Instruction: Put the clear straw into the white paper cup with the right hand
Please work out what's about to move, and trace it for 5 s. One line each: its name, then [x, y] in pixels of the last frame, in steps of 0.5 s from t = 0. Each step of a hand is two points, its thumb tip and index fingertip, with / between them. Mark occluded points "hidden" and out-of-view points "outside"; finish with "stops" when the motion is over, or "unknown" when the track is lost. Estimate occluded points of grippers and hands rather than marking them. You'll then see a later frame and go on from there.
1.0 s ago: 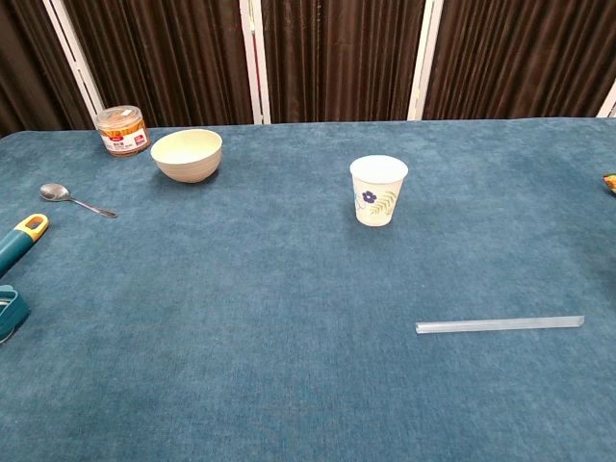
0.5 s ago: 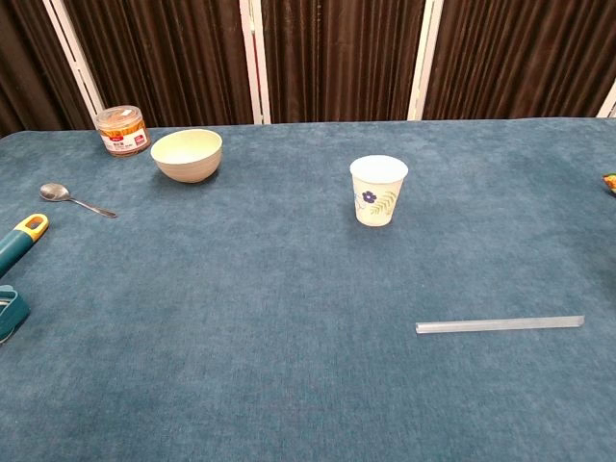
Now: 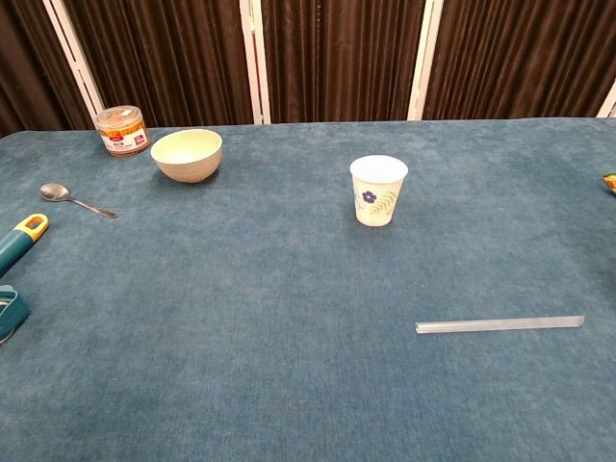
clear plastic straw: [500, 324] [500, 324] [500, 324] [500, 324] [500, 324] [500, 324] [500, 321] [492, 307] [460, 226] [430, 71] [384, 78]
right robot hand: outside outside [604, 265]/[580, 210] [537, 299]/[523, 259] [483, 326]/[475, 301] [478, 328]/[473, 310] [484, 330]/[482, 318] [477, 315]/[476, 305] [449, 230]/[449, 219] [423, 66]/[427, 61] [378, 74]/[382, 69]

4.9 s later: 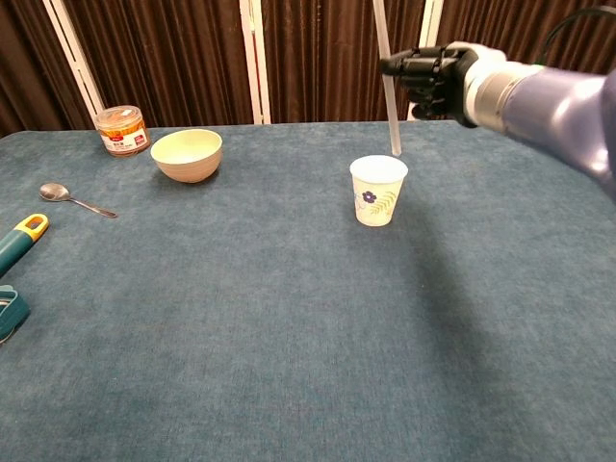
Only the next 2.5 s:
clear plastic straw: [387, 69] [374, 114] [367, 139] [358, 155] [353, 165] [353, 165]
right robot hand: [380, 67]/[385, 63] [368, 101]/[372, 94] [357, 126]/[364, 121] [357, 115]/[364, 107] [393, 102]/[398, 85] [446, 93]/[447, 64]

